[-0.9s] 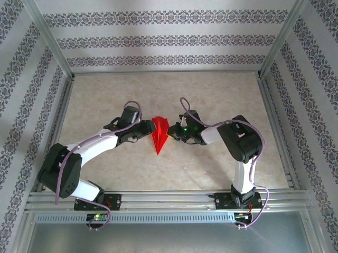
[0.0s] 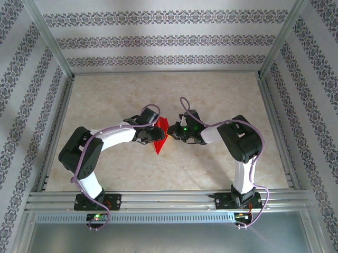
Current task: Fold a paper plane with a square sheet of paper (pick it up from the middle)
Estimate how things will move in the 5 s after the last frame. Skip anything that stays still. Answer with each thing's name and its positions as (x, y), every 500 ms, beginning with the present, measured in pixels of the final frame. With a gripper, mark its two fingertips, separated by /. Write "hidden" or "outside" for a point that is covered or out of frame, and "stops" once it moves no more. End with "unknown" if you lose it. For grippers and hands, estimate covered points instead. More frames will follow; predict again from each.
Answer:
red folded paper plane: (160, 133) (160, 133) (160, 133) (160, 133) (158, 132) (157, 132) (158, 132) (158, 131) (157, 131) (156, 131) (158, 125)
robot's left gripper: (155, 139)/(162, 138) (156, 142)/(165, 141) (156, 141)/(165, 141) (156, 139)/(161, 139) (157, 138)/(158, 138) (154, 136)/(156, 136) (154, 138)/(156, 138) (155, 138)/(157, 138) (152, 138)/(153, 138) (152, 138)/(154, 138) (155, 132)/(156, 132)
robot's right gripper: (167, 133)/(167, 133) (166, 133)/(167, 133) (166, 133)/(167, 133) (166, 133)/(167, 133) (167, 129)/(170, 132) (176, 125)/(181, 128) (177, 126)/(182, 129) (177, 125)/(182, 129) (180, 123)/(189, 127) (183, 123)/(195, 127) (188, 121)/(204, 125)

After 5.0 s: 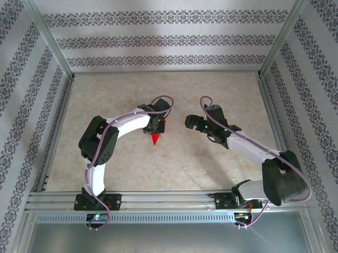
red folded paper plane: (158, 124) (164, 103) stops
robot's left gripper: (155, 131)/(156, 131) (161, 108)/(162, 108) (161, 112)/(162, 112) (159, 112)/(164, 112) (159, 112)/(164, 112) (158, 109)/(166, 109) (151, 94)/(161, 93) (92, 112)/(112, 105) (78, 132)/(98, 125) (92, 123)/(111, 121) (97, 120)/(115, 119)
robot's right gripper: (189, 120)/(205, 124) (194, 120)/(211, 124) (195, 120)/(212, 125) (195, 121)/(212, 125) (195, 121)/(211, 126) (195, 121)/(211, 126) (200, 112)/(217, 116) (225, 99)/(244, 105) (228, 120)/(247, 125) (221, 115)/(239, 116) (217, 115)/(234, 115)

